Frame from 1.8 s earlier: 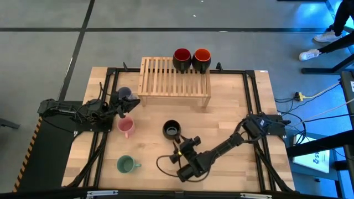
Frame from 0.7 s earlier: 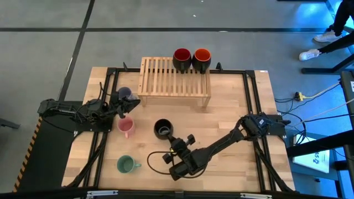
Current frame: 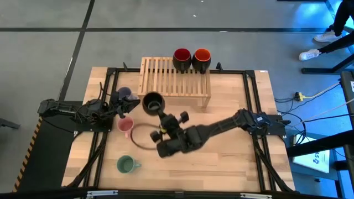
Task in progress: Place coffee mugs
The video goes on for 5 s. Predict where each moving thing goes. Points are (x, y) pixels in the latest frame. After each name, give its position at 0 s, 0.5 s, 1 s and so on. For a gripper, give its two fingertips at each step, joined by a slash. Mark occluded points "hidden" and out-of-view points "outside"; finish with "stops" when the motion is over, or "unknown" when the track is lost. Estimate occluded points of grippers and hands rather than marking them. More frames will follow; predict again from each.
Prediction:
black mug with black interior: (154, 104) (158, 74) (164, 61) stops
robot's left gripper: (140, 101)/(139, 102) (140, 100)/(139, 102) (140, 100)/(139, 102) (140, 100)/(139, 102) (140, 100)/(139, 102) (140, 100)/(139, 102) (140, 100)/(139, 102) (140, 110)/(140, 112) (132, 122)/(132, 125) (126, 129)/(127, 132) (123, 148)/(122, 151)
robot's right gripper: (160, 114)/(162, 113) (162, 83)/(164, 82) (164, 71)/(166, 71) (164, 70)/(166, 70) (164, 69)/(166, 69) (162, 69)/(168, 68) (159, 82)/(167, 79) (161, 151)/(164, 143) (175, 169)/(179, 161) (179, 170)/(184, 163) (162, 164)/(164, 155)

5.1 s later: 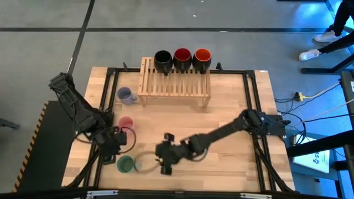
green mug: (127, 164) (127, 164) (127, 164) (128, 164) (130, 163) (135, 154) (147, 130) (164, 111) (184, 95) (204, 79) (202, 79)
robot's left gripper: (119, 151)/(119, 154) (112, 157)/(112, 160) (116, 158)/(116, 162) (120, 159)/(120, 163) (121, 159)/(121, 163) (118, 156)/(118, 160) (117, 145)/(117, 149) (119, 135)/(118, 139) (120, 130)/(118, 134) (121, 127)/(120, 131) (122, 125)/(121, 129)
robot's right gripper: (156, 162)/(157, 153) (146, 161)/(147, 152) (144, 168)/(145, 160) (138, 167)/(139, 159) (139, 164)/(139, 161) (141, 158)/(141, 157) (150, 139)/(150, 139) (176, 111)/(177, 111) (190, 94)/(191, 94) (204, 87)/(205, 87) (204, 88)/(205, 88)

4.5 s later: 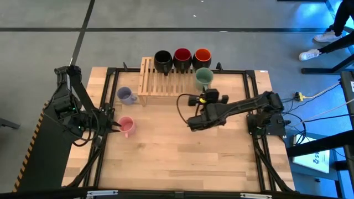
robot's left gripper: (121, 127)/(120, 131) (122, 125)/(121, 129) (122, 125)/(121, 129) (122, 125)/(121, 129) (122, 125)/(121, 129) (122, 125)/(121, 129) (122, 125)/(121, 129) (122, 129)/(121, 133) (121, 137)/(121, 141) (116, 121)/(118, 126) (118, 118)/(122, 121)
robot's right gripper: (204, 87)/(205, 87) (204, 88)/(205, 88) (200, 86)/(201, 85) (199, 87)/(205, 86) (186, 100)/(195, 97) (148, 130)/(155, 122) (137, 139)/(142, 132) (127, 147)/(132, 139) (131, 153)/(135, 145) (141, 155)/(144, 146) (145, 157)/(148, 148)

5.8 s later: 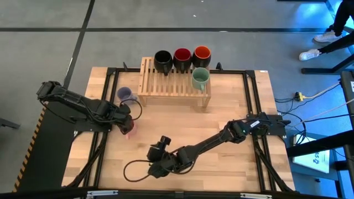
pink mug: (128, 127) (139, 123) (150, 116) (151, 115) (151, 114) (152, 111) (156, 106) (165, 101) (176, 91) (178, 87) (180, 83)
robot's left gripper: (124, 121)/(125, 122) (135, 115)/(135, 115) (145, 110)/(145, 110) (145, 109)/(145, 110) (145, 108)/(145, 109) (141, 105)/(142, 106) (128, 99)/(129, 101) (124, 102)/(123, 105) stops
robot's right gripper: (147, 156)/(151, 147) (151, 148)/(157, 139) (150, 136)/(157, 129) (150, 125)/(155, 120) (152, 122)/(153, 122) (151, 123)/(152, 122) (155, 117)/(155, 117) (165, 112)/(166, 111) (173, 100)/(174, 99) (174, 93)/(175, 93) (176, 91)/(177, 90)

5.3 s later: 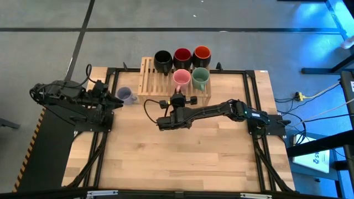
lavender mug: (126, 96) (126, 96) (126, 96) (126, 96) (126, 96) (126, 96) (126, 96) (126, 96) (124, 91) (122, 85) (128, 83)
robot's left gripper: (124, 103)/(123, 105) (124, 103)/(123, 105) (124, 103)/(123, 105) (130, 110)/(130, 113) (121, 118)/(123, 121) (122, 100)/(125, 104) (124, 97)/(126, 101) (123, 99)/(126, 102) (124, 101)/(125, 101) (118, 96)/(118, 97) (124, 83)/(125, 84)
robot's right gripper: (176, 89)/(177, 89) (175, 91)/(179, 91) (175, 106)/(184, 104) (182, 152)/(190, 146) (186, 170)/(192, 165) (186, 169)/(192, 162) (186, 166)/(192, 159) stops

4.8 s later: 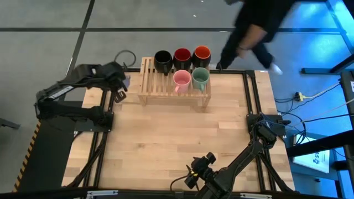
lavender mug: (121, 82) (139, 84) (153, 88) (159, 88) (161, 84) (163, 83) stops
robot's left gripper: (121, 86)/(121, 86) (134, 86)/(134, 86) (147, 94)/(147, 94) (152, 91)/(152, 92) (154, 88)/(154, 88) (155, 87)/(154, 88) (159, 84)/(158, 86) (159, 82)/(157, 85) (149, 98)/(149, 100) (140, 116)/(140, 117) (137, 118)/(137, 118)
robot's right gripper: (187, 165)/(193, 158) (188, 164)/(194, 158) (187, 165)/(193, 158) (187, 165)/(193, 158) (187, 165)/(193, 158) (187, 165)/(193, 158) (187, 165)/(193, 158) (186, 164)/(193, 158) (189, 156)/(195, 149) (177, 140)/(178, 137) (188, 125)/(189, 124)

